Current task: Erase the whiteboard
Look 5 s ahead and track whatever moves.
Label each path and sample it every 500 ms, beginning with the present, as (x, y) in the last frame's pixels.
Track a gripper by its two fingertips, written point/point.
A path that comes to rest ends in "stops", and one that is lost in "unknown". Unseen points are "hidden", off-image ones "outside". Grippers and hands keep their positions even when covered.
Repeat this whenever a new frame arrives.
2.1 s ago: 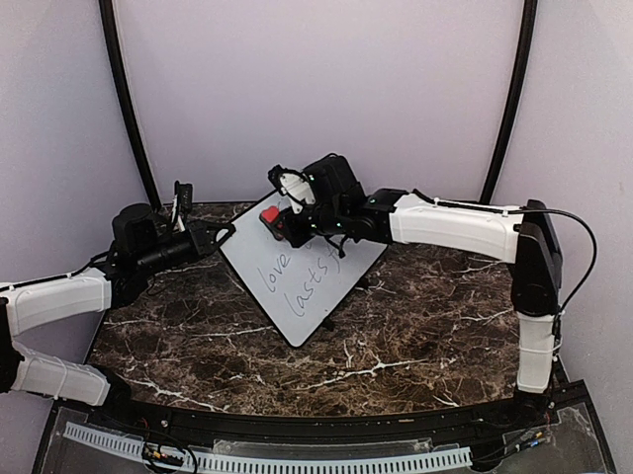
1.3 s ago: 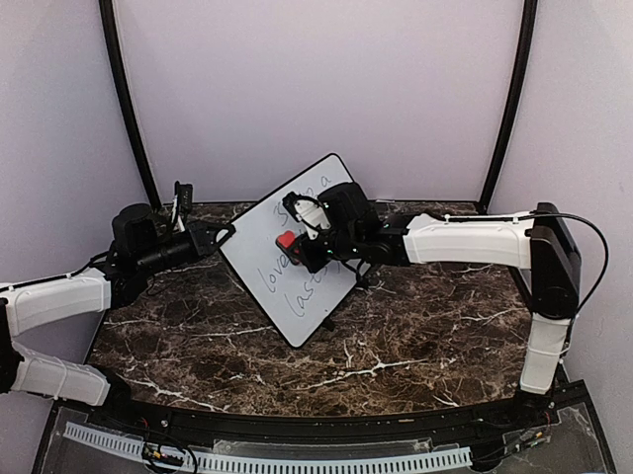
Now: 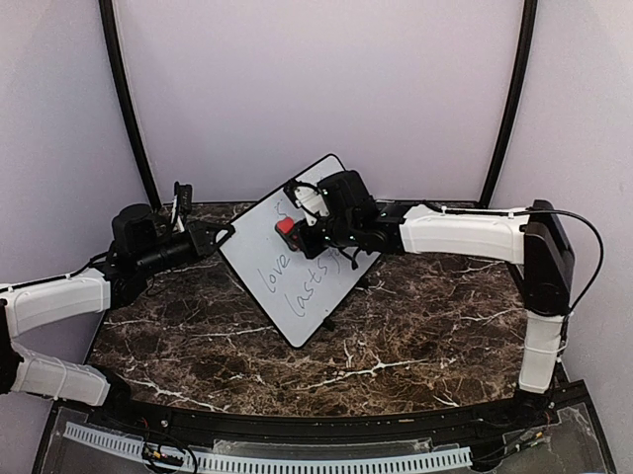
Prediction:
red and black eraser: (289, 233) (291, 233) (286, 218) (300, 237) (303, 234) (295, 219) (293, 217) (297, 233) (305, 233) (314, 219) (311, 208)
robot's right gripper: (289, 235)/(294, 231) (290, 230)/(296, 227) (287, 222)/(293, 219) (295, 234)/(300, 231) (287, 218)/(293, 215) (300, 232)/(306, 229) (286, 207)/(291, 204) (298, 248)/(303, 245) (298, 205)/(303, 203) (315, 224)/(321, 221) (307, 205)/(313, 203)

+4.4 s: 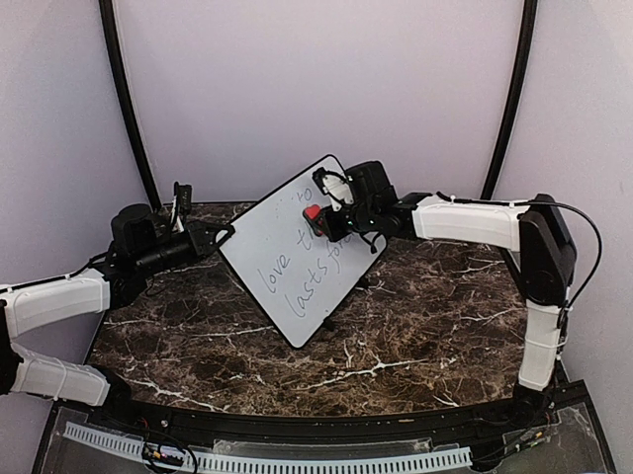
red and black eraser: (315, 220) (310, 207) (317, 215) (320, 218) (319, 215) (319, 212) (323, 207) (318, 201) (306, 205) (296, 213) (317, 203)
robot's right gripper: (314, 222)/(319, 219) (309, 210)/(314, 207) (315, 215)/(320, 212) (314, 211)/(319, 209) (311, 204)/(317, 202) (317, 208)/(322, 206) (321, 200)/(326, 198) (318, 214)/(323, 212) (310, 196)/(315, 195) (288, 218)/(293, 216) (323, 205)/(328, 204)

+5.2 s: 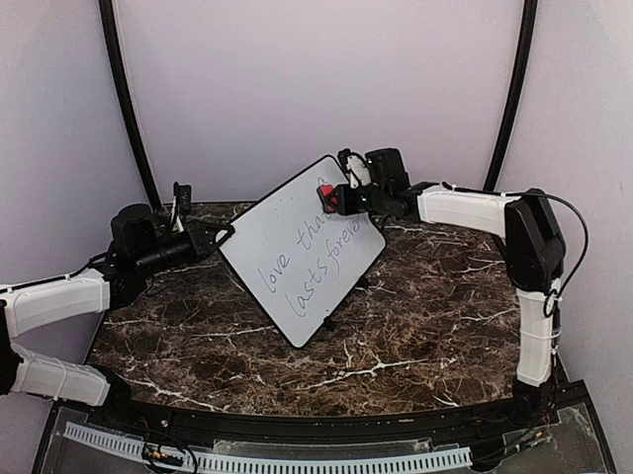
red and black eraser: (327, 199) (327, 189) (336, 197) (333, 193) (335, 201) (332, 184) (339, 186) (346, 185) (339, 179) (345, 186) (335, 176)
robot's right gripper: (326, 199)/(331, 199) (328, 188)/(333, 188) (334, 198)/(339, 198) (332, 193)/(336, 193) (333, 203)/(338, 202) (331, 185)/(335, 184) (343, 191)/(347, 191) (343, 181)/(347, 181) (336, 180)/(341, 180) (348, 198)/(352, 199) (332, 170)/(336, 171)

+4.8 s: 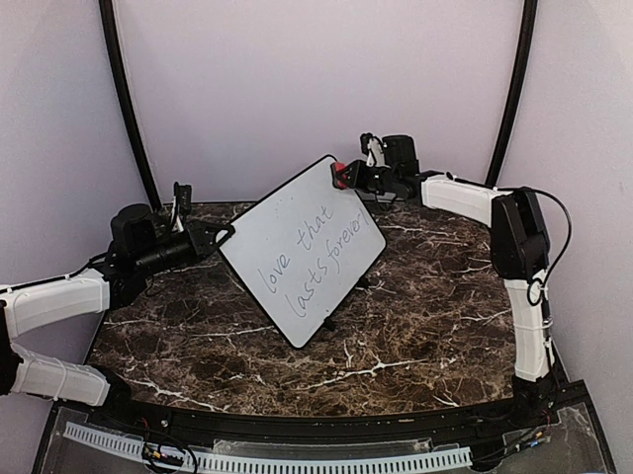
red and black eraser: (340, 176) (329, 176) (310, 190) (287, 204) (266, 225) (265, 252) (277, 278) (278, 287) (266, 270) (282, 291) (286, 300)
robot's right gripper: (337, 176)/(341, 177) (326, 177)/(330, 177) (304, 194)/(309, 193) (283, 205)/(288, 203) (259, 232)/(264, 228) (263, 255)/(268, 250) (278, 288)/(282, 283) (280, 294)/(285, 289) (265, 272)/(270, 268) (284, 297)/(289, 292) (287, 305)/(292, 300)

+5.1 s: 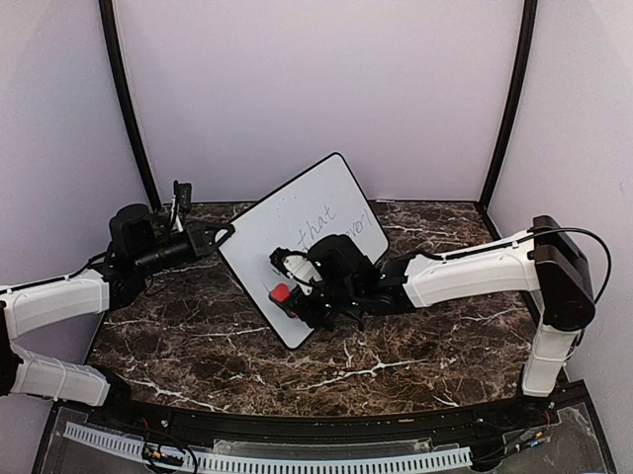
red and black eraser: (285, 300) (262, 279) (278, 307) (261, 286) (288, 308) (286, 283) (289, 285) (292, 289) (278, 262) (289, 271) (290, 271)
robot's right gripper: (284, 303)/(288, 297) (259, 280)/(264, 275) (279, 312)/(284, 307) (259, 285)/(264, 280) (291, 313)/(295, 308) (284, 286)/(289, 281) (287, 279)/(292, 275) (293, 291)/(297, 286) (275, 259)/(280, 255) (291, 276)/(296, 272) (287, 268)/(292, 264)

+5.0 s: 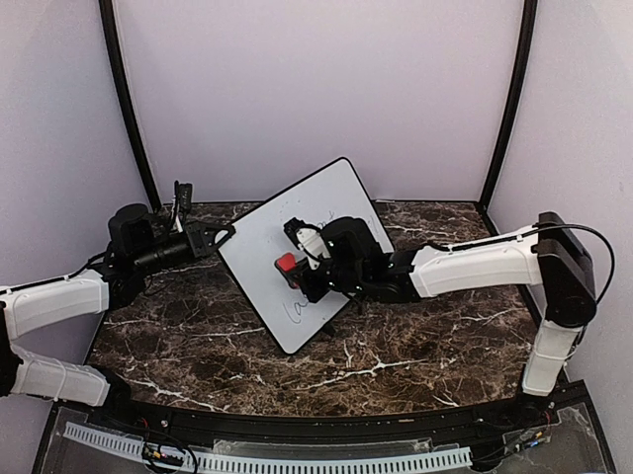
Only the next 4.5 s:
red and black eraser: (290, 271) (293, 271) (296, 272) (289, 258) (300, 268) (301, 252) (312, 260) (301, 243) (320, 272) (312, 252)
robot's right gripper: (289, 272)/(295, 268) (276, 253)/(284, 247) (296, 276)/(303, 271) (272, 237)/(279, 232) (303, 276)/(310, 271) (295, 240)/(302, 236) (311, 265)/(316, 261) (298, 242)/(304, 238) (319, 275)/(324, 270) (308, 247)/(314, 242)

